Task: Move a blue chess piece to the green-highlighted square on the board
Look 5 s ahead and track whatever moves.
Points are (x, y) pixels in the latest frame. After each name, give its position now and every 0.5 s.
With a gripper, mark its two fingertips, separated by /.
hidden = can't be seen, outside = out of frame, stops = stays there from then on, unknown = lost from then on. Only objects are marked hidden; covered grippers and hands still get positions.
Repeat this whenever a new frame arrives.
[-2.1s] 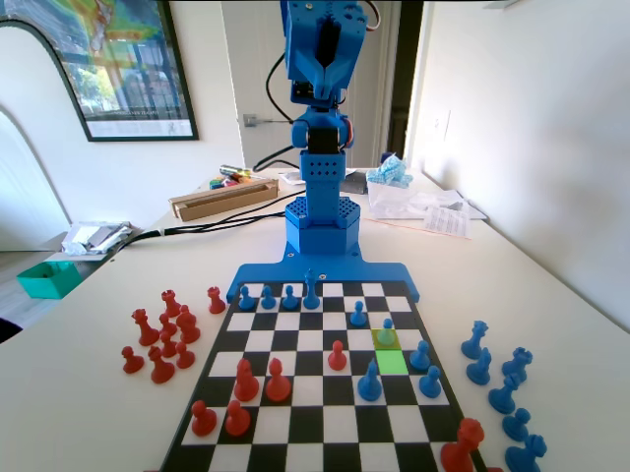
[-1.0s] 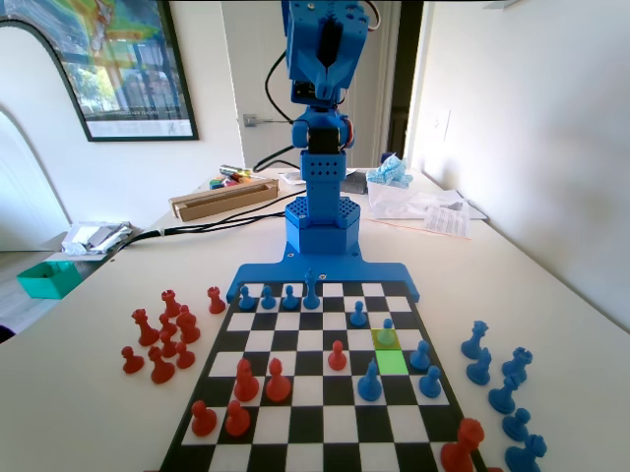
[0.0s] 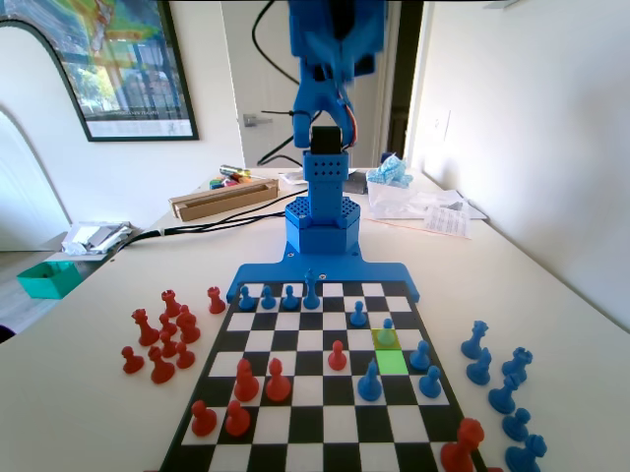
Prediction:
gripper: (335, 113)/(335, 113) (341, 240)/(341, 240) (376, 298)/(390, 301) (372, 315)/(388, 320) (370, 326)/(387, 333) (377, 337)/(396, 343) (376, 347)/(398, 355) (376, 350)/(397, 357) (370, 351)/(390, 357) (372, 348)/(375, 349) (375, 348)/(378, 349)

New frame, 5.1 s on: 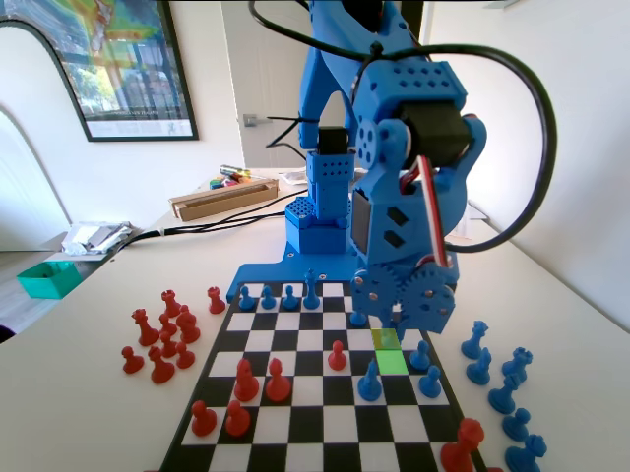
blue chess pawn: (393, 328) (394, 340) (395, 351) (393, 356) stops
gripper: (378, 352)/(381, 353) (378, 374)/(381, 375) (383, 370)/(386, 371) (382, 371)/(393, 374) (378, 368)/(397, 373) (379, 322)/(394, 325) (365, 166)/(365, 166) (330, 149)/(330, 149) (324, 163)/(324, 163) (317, 136)/(318, 136) (316, 120)/(316, 120)

